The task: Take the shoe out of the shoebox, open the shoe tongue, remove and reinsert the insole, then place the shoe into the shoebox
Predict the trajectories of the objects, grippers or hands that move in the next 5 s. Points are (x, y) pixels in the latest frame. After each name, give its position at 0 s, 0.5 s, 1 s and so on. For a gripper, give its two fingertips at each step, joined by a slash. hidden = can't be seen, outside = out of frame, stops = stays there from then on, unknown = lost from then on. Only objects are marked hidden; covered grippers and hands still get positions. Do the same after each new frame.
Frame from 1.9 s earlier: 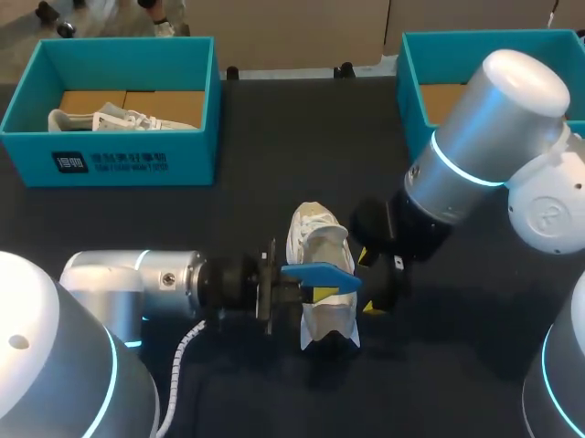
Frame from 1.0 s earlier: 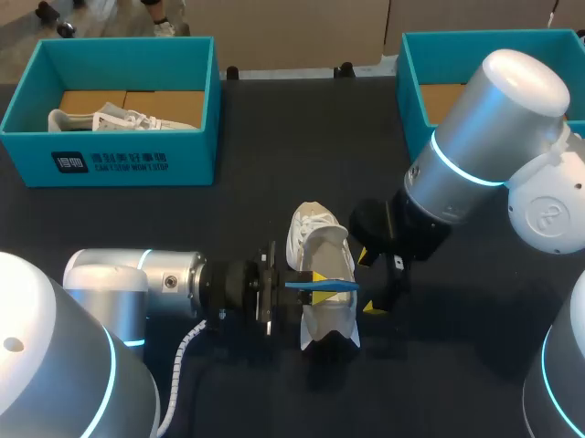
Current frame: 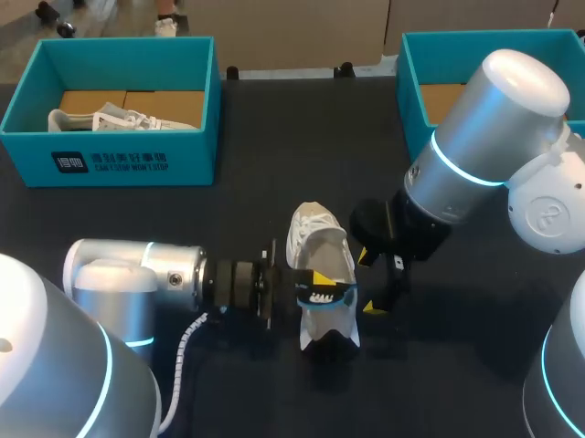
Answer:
blue and black insole: (325, 296) (326, 290) (328, 288) (327, 289) (327, 289) (327, 284) (327, 278) (326, 272) (325, 271) stops
robot's left gripper: (335, 286)/(335, 289) (333, 280)/(333, 283) (333, 279)/(333, 282) (333, 274)/(332, 287) (336, 274)/(335, 287) (340, 283)/(340, 287) (335, 281)/(334, 285) (337, 277)/(337, 281) (341, 274)/(340, 287) (337, 281)/(336, 284) (333, 279)/(332, 282)

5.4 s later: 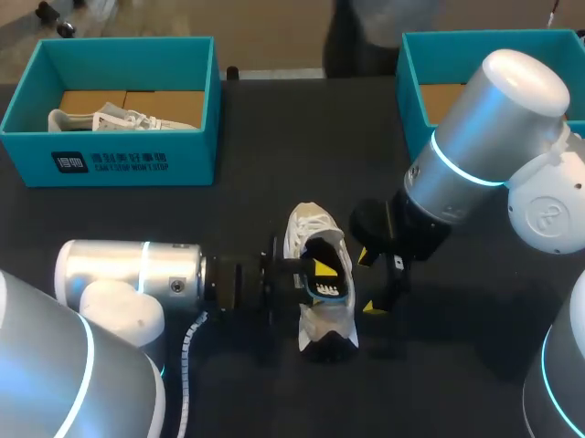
robot's left gripper: (336, 275)/(335, 290) (332, 286)/(331, 289) (336, 276)/(335, 279) (337, 269)/(336, 286) (328, 283)/(328, 286) (332, 275)/(331, 278) (325, 273)/(323, 289) (326, 282)/(325, 285) (336, 276)/(332, 290) (325, 269)/(316, 291) (309, 266)/(297, 286)

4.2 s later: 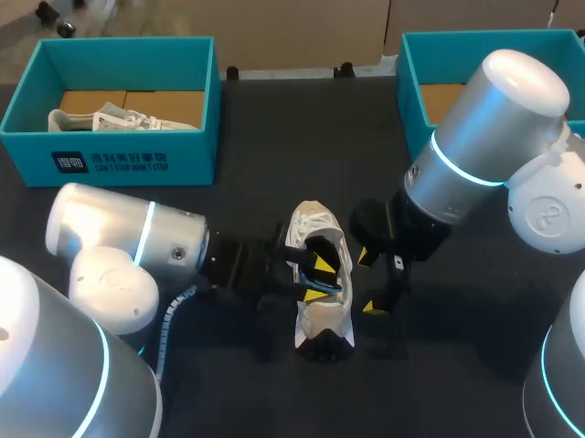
robot's left gripper: (332, 273)/(326, 291) (317, 268)/(308, 287) (305, 264)/(292, 282) (301, 257)/(291, 267) (297, 259)/(296, 260) (284, 233)/(283, 234) (288, 235)/(287, 235) (298, 241)/(297, 241) (316, 269)/(315, 268) (311, 280)/(310, 280) (309, 298)/(308, 297)
robot's right gripper: (370, 311)/(365, 268) (370, 311)/(365, 268) (378, 307)/(374, 266) (418, 278)/(409, 239) (424, 282)/(415, 242) (455, 264)/(445, 226) (459, 263)/(449, 225) stops

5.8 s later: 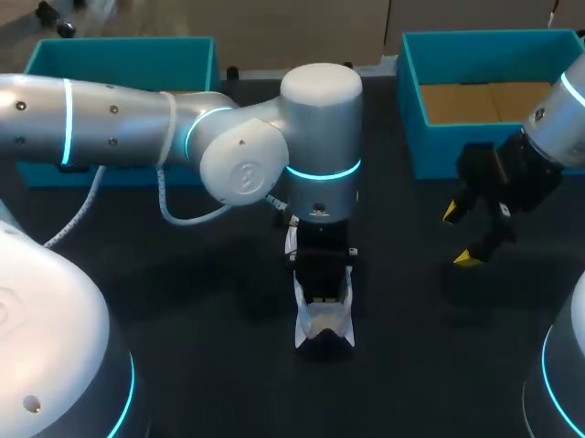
robot's left gripper: (325, 306)/(325, 306) (312, 316)/(311, 316) (326, 317)/(325, 317) (328, 328)/(327, 328) (330, 311)/(329, 311) (327, 294)/(326, 294) (334, 289)/(314, 293) (346, 288)/(302, 298) (351, 278)/(302, 290) (347, 268)/(299, 280) (344, 245)/(296, 258)

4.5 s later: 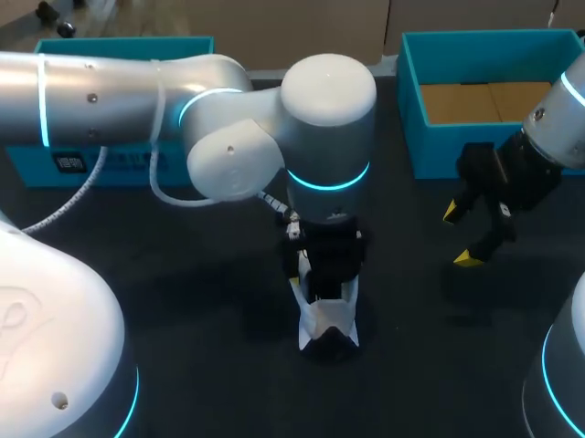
robot's left gripper: (347, 268)/(299, 280) (344, 245)/(296, 258) (341, 217)/(294, 232) (317, 223)/(305, 227) (320, 260)/(303, 263) (326, 260)/(308, 263) (334, 256)/(312, 262) (326, 229)/(282, 254) (326, 250)/(291, 283) (321, 261)/(308, 306) (319, 289)/(324, 338)

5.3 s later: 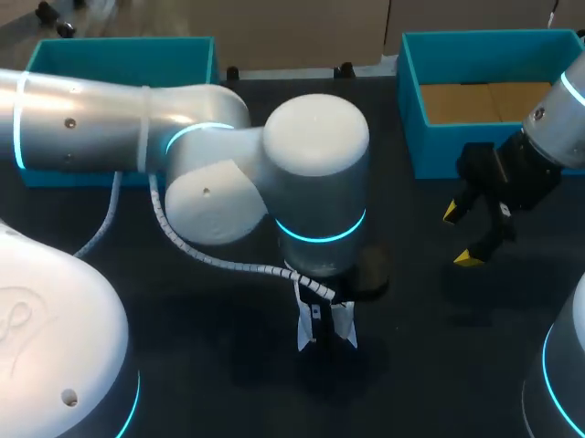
white sneaker: (322, 282) (321, 278) (320, 274) (316, 248) (309, 206) (278, 154) (262, 114) (235, 77) (192, 44) (147, 17) (135, 14)
robot's left gripper: (322, 299)/(327, 348) (325, 307)/(330, 355) (331, 330)/(334, 350) (330, 321)/(332, 329) (314, 260)/(315, 267) (282, 207)/(283, 214) (256, 152)/(256, 159) (249, 140)/(249, 147) (173, 77)/(173, 83) (142, 55)/(141, 61) (110, 42)/(109, 47)

